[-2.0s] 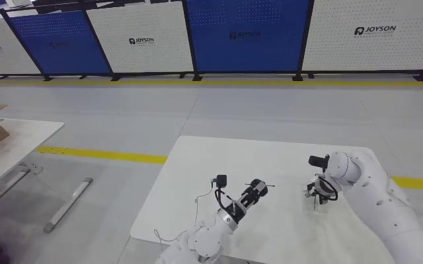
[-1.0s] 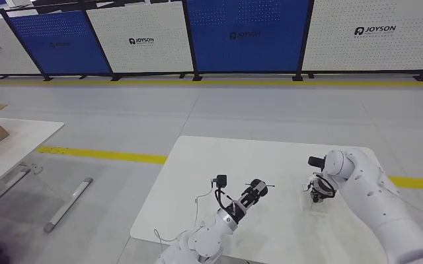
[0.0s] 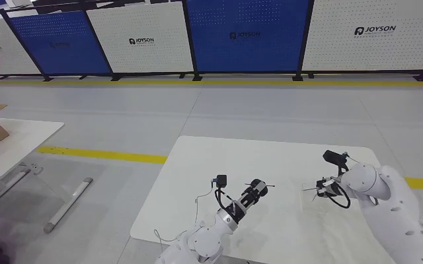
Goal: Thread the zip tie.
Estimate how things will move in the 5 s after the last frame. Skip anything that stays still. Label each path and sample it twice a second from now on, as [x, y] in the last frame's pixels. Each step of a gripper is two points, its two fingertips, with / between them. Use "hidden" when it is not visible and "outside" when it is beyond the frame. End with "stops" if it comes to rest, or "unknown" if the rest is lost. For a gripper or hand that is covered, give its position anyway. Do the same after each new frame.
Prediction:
black zip tie: [260, 185] [260, 185] [260, 185] [260, 185] [260, 185] [260, 185] [260, 185] [265, 189] [268, 192] stops
black zip tie: [318, 189] [316, 193] [316, 192] [319, 184] [323, 184] [324, 186] [323, 190] [322, 193] [313, 194] [305, 194] [301, 194]
robot's left gripper: [265, 181]/[265, 181] [265, 181]/[265, 181] [265, 181]/[265, 181] [265, 181]/[265, 181] [265, 181]/[265, 181] [265, 181]/[265, 181] [265, 181]/[265, 181] [271, 187]/[271, 187] stops
robot's right gripper: [316, 189]/[316, 189] [311, 194]/[311, 194] [314, 186]/[315, 186] [316, 181]/[316, 181] [318, 179]/[318, 180] [321, 183]/[322, 183] [320, 187]/[320, 187] [318, 188]/[318, 188] [313, 189]/[313, 189] [301, 189]/[301, 189] [296, 188]/[296, 188]

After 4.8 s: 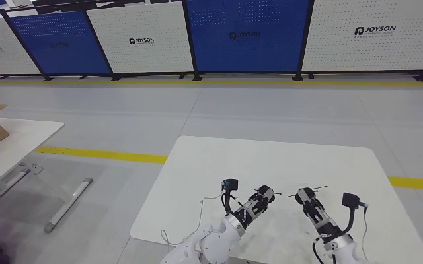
black zip tie: [302, 194] [300, 193] [298, 193] [296, 193] [298, 192] [295, 192] stops

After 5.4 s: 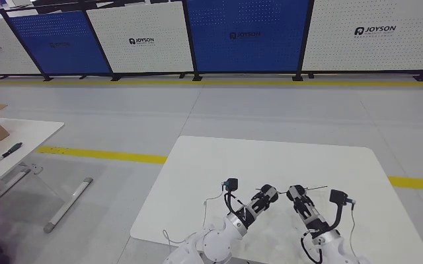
robot's right gripper: [289, 186]/[289, 186] [288, 185]/[292, 187] [289, 186]/[295, 188] [294, 187]/[294, 187] [292, 187]/[292, 187] [292, 187]/[292, 187] [291, 188]/[291, 188] [290, 188]/[290, 188] [286, 188]/[298, 192] [292, 186]/[294, 187] [293, 187]/[293, 187]

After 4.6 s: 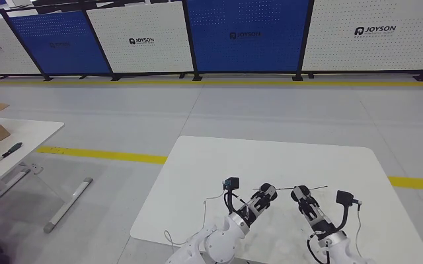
black zip tie: [290, 188] [290, 189] [290, 188] [289, 188] [287, 183] [286, 179] [288, 179] [291, 182] [294, 185] stops
robot's left gripper: [275, 185]/[275, 185] [277, 186]/[278, 186] [268, 185]/[279, 183] [274, 184]/[274, 184] [267, 177]/[267, 177] [269, 177]/[269, 177] [268, 177]/[268, 177] [272, 180]/[272, 180] [276, 183]/[276, 183] [277, 184]/[277, 183] [278, 186]/[279, 185]
robot's right gripper: [293, 186]/[294, 186] [293, 187]/[293, 187] [295, 186]/[296, 186] [296, 186]/[296, 186] [291, 188]/[304, 190] [291, 188]/[314, 189] [286, 191]/[315, 189] [279, 194]/[309, 189] [280, 190]/[294, 187] [280, 190]/[291, 187] [282, 189]/[289, 187]

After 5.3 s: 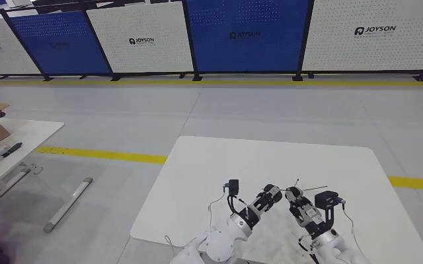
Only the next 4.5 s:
black zip tie: [275, 190] [277, 191] [278, 193] [279, 194] [265, 182] [250, 177] [247, 177] [246, 176] [241, 175] [243, 179]
black zip tie: [291, 188] [290, 190] [289, 193] [288, 194] [272, 184] [256, 180] [254, 180] [253, 179] [247, 176] [247, 179]
robot's left gripper: [278, 186]/[278, 185] [278, 184]/[278, 183] [282, 186]/[282, 186] [285, 191]/[285, 191] [267, 176]/[267, 176] [249, 172]/[249, 172] [248, 172]/[248, 172] [247, 172]/[247, 172] [241, 169]/[241, 169] [248, 177]/[248, 177]
robot's right gripper: [286, 188]/[286, 188] [285, 189]/[285, 189] [285, 189]/[285, 189] [285, 189]/[285, 189] [297, 188]/[315, 185] [356, 190]/[370, 194] [360, 190]/[372, 195] stops

